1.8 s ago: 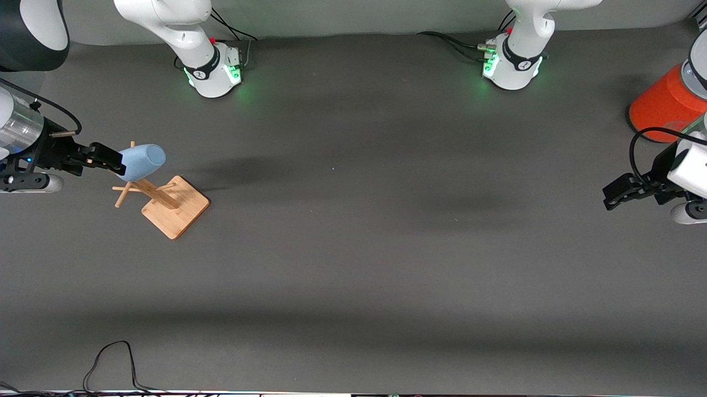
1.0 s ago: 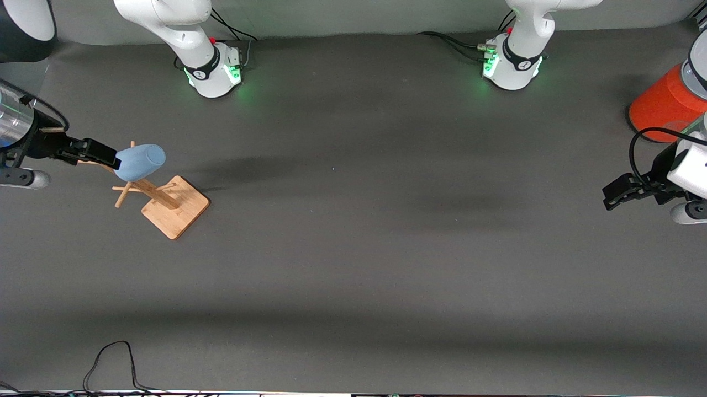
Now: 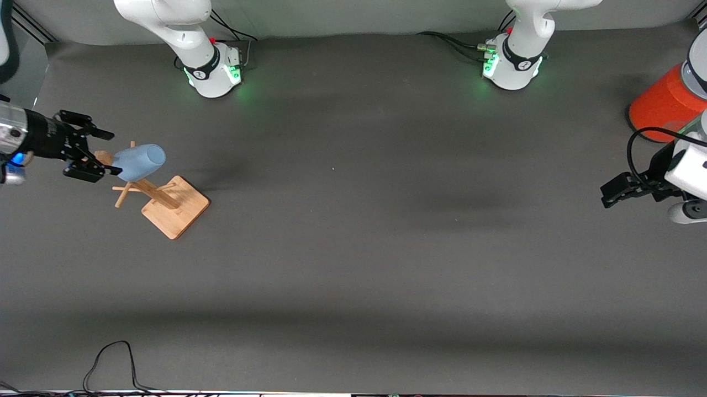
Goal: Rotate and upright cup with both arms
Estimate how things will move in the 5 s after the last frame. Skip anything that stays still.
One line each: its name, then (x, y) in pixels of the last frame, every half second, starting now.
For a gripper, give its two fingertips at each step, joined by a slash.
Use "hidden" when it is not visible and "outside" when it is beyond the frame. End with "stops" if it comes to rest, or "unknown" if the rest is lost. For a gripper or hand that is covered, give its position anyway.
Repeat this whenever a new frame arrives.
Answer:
light blue cup: (141, 162) (141, 162) (141, 162) (143, 161) (181, 157) (271, 160) (345, 161) (358, 172) (363, 177) (367, 181) (368, 183)
robot's left gripper: (606, 204)/(653, 198) (608, 206)/(653, 196) (609, 204)/(656, 198) (609, 203)/(656, 198) (609, 203)/(656, 198) (609, 203)/(656, 198) (609, 203)/(656, 198) (610, 203)/(657, 198) (610, 203)/(657, 198) (603, 205)/(649, 201) (579, 200)/(624, 199)
robot's right gripper: (112, 138)/(120, 170) (137, 145)/(144, 177) (149, 151)/(155, 176) (151, 150)/(157, 175) (181, 146)/(186, 173) (275, 150)/(280, 177) (347, 152)/(351, 176) (358, 162)/(361, 183) (362, 164)/(366, 189) (351, 163)/(358, 190) (284, 163)/(298, 194)

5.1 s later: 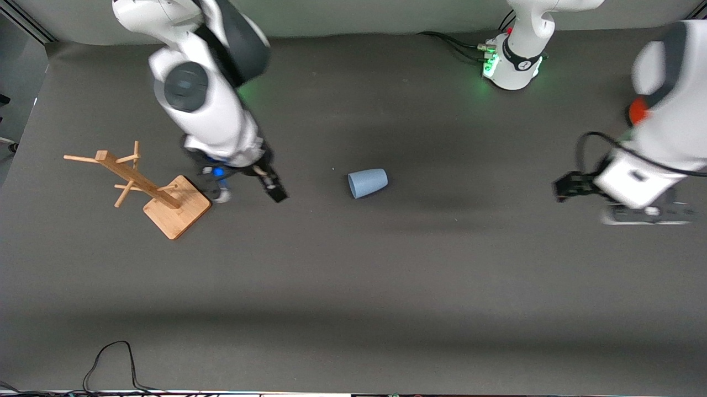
light blue cup: (368, 183) (367, 180) (367, 176) (366, 174) (366, 174) (368, 175) (364, 174) hidden (361, 190) (366, 200) (371, 198)
robot's left gripper: (560, 198)/(605, 197) (430, 188)/(471, 184) (359, 192)/(392, 189) (340, 186)/(367, 186) (343, 177)/(364, 182) (356, 175)/(367, 181) (362, 179)/(364, 180) (366, 186)/(369, 187) (371, 194)/(374, 194) (377, 207)/(379, 207) (376, 207)/(382, 207)
robot's right gripper: (265, 164)/(282, 194) (189, 162)/(220, 178) (93, 158)/(129, 164) (89, 143)/(126, 146) (87, 143)/(125, 145) (85, 144)/(123, 145) (86, 145)/(124, 146) (86, 146)/(124, 148) (86, 146)/(124, 148) (85, 148)/(123, 149) (90, 147)/(129, 148)

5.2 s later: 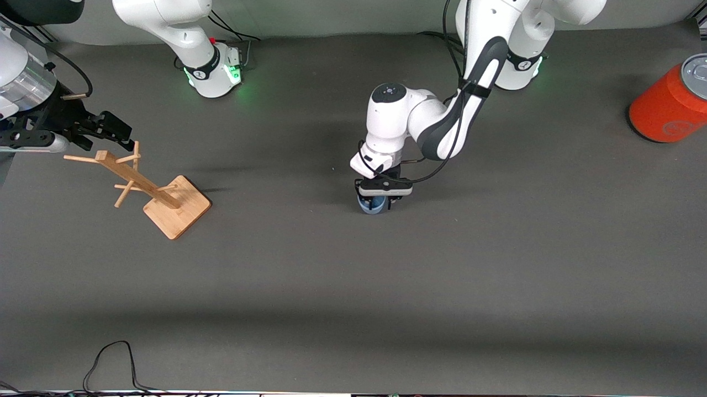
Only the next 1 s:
robot's left gripper: (369, 207)/(386, 207) (374, 195)/(409, 192) (485, 205)/(528, 200)

